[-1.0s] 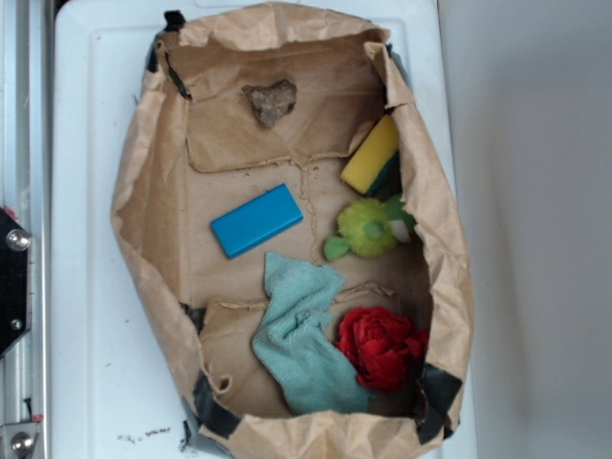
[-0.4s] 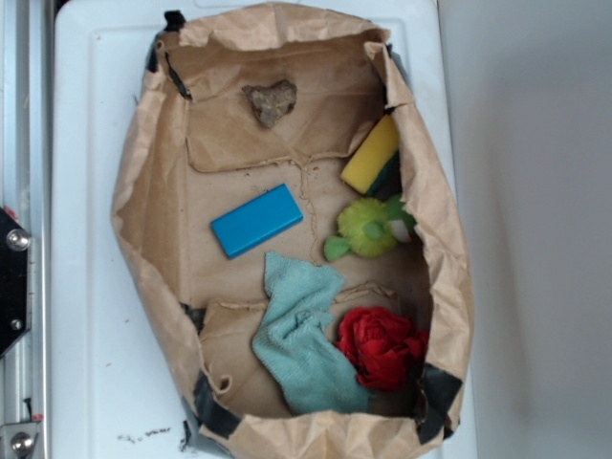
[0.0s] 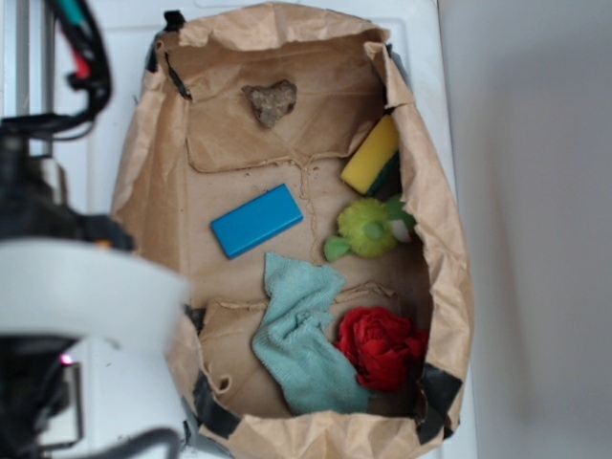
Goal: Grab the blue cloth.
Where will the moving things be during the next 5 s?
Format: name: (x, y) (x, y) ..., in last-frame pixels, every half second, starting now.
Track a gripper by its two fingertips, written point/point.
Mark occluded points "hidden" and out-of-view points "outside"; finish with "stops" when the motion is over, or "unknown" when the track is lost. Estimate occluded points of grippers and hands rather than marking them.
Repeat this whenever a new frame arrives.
robot's right gripper: (84, 235)/(80, 385) (223, 241)/(224, 373) (305, 199)/(307, 310) (298, 230)/(288, 327) (284, 289)/(274, 382) (281, 301)/(271, 391) (286, 297)/(277, 385) (286, 302)/(278, 390) (286, 302)/(278, 390) (299, 305)/(292, 394) (319, 316)/(313, 405)

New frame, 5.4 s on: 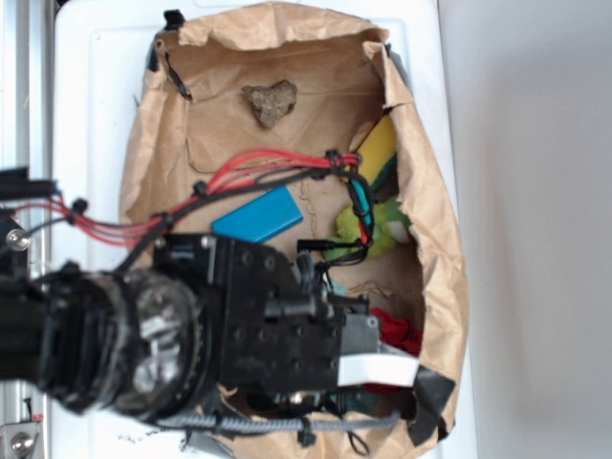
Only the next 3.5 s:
light blue cloth: (305, 338) (305, 336) (302, 325) (295, 303) (295, 289) (320, 269) (323, 270) (324, 273)
robot's right gripper: (317, 329)/(311, 405) (308, 348)/(304, 397) (295, 322)/(295, 356) (290, 286)/(290, 317) (289, 249)/(291, 283) (310, 225)/(315, 262) (318, 214)/(322, 252) (316, 222)/(319, 261)

